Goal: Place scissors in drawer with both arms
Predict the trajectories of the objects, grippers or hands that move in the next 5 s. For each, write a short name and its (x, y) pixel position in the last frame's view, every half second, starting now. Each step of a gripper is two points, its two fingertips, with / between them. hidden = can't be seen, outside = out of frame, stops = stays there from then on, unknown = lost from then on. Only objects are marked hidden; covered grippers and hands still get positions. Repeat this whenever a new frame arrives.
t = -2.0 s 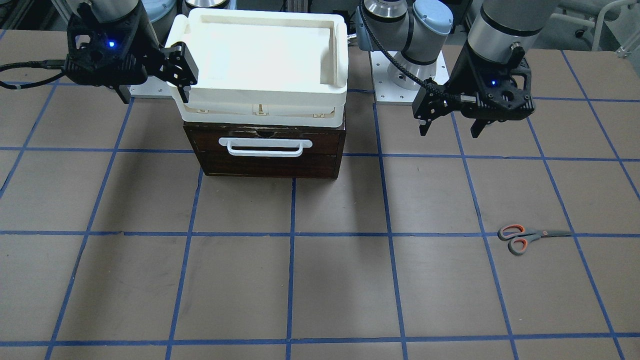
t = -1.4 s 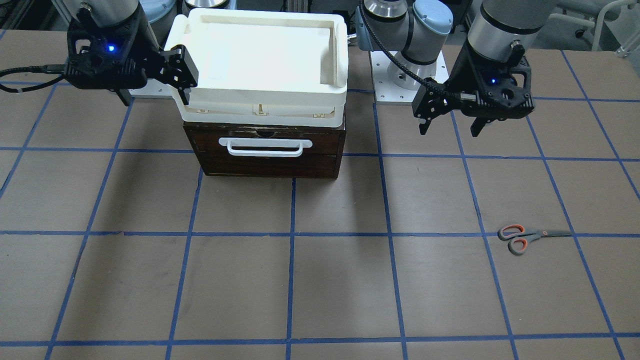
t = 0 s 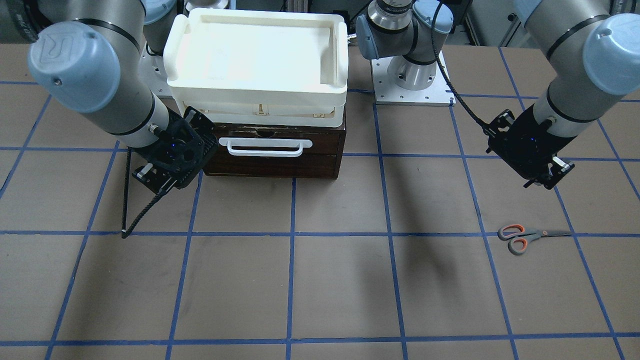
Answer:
wooden drawer with white handle: (266, 128) (266, 128) (266, 128) (266, 128) (266, 128) (266, 128) (266, 128) (266, 129) (266, 138) (265, 146) (265, 155)
robot's left gripper: (524, 184)/(490, 153) (548, 216)/(528, 180) (554, 235)/(541, 200) (555, 247)/(545, 215) (551, 248)/(542, 220) (543, 247)/(535, 221) (538, 246)/(531, 222) (534, 242)/(530, 229) stops
robot's right gripper: (210, 148)/(180, 184) (212, 163)/(194, 204) (243, 158)/(236, 199) (263, 151)/(262, 190) (267, 148)/(266, 187) (269, 146)/(269, 184) (269, 147)/(270, 181) (266, 157)/(266, 184) (268, 174)/(268, 199) (268, 187)/(269, 213) (268, 199)/(268, 225)

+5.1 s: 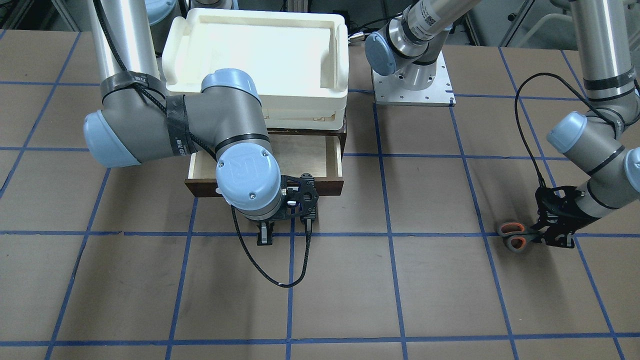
orange-handled scissors: (529, 235) (524, 230) (519, 226) (514, 221) (501, 216) (488, 210) (456, 202) (395, 189) (338, 177) (299, 178) (274, 180)
wooden drawer with white handle: (265, 156) (264, 164) (264, 172) (263, 179) (262, 181) stops
robot's left gripper: (534, 241)/(531, 230) (536, 241)/(533, 230) (539, 235)/(537, 224) (527, 231)/(526, 219) (515, 226)/(514, 215) (503, 221)/(502, 209) (474, 211)/(473, 198) (411, 191)/(412, 179) (349, 183)/(350, 171) (302, 183)/(303, 171) (281, 183)/(283, 171)
robot's right gripper: (268, 201)/(269, 227) (272, 218)/(272, 246) (272, 230)/(272, 258) (266, 236)/(265, 267) (266, 241)/(265, 272) (265, 234)/(261, 270) (238, 197)/(213, 242) (193, 132)/(145, 163) (195, 109)/(142, 118) (191, 103)/(139, 103) (190, 104)/(139, 102)

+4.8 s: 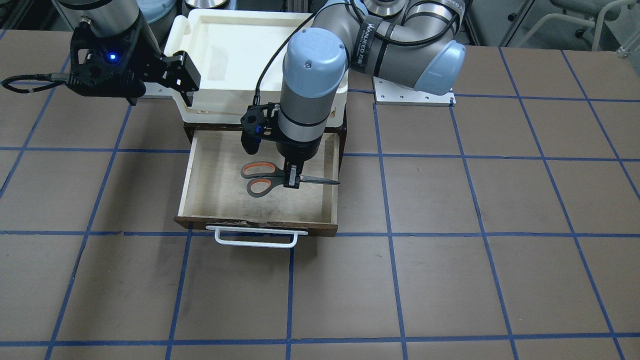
orange-handled scissors: (278, 179) (270, 181) (262, 183) (260, 186) (260, 190) stops
robot's left gripper: (289, 185)/(291, 173) (278, 183)/(280, 171) (272, 186)/(274, 174) (268, 194)/(271, 169) (275, 200)/(276, 164) (333, 210)/(320, 171) (443, 201)/(403, 166) (475, 168)/(425, 152) (472, 151)/(423, 144) stops

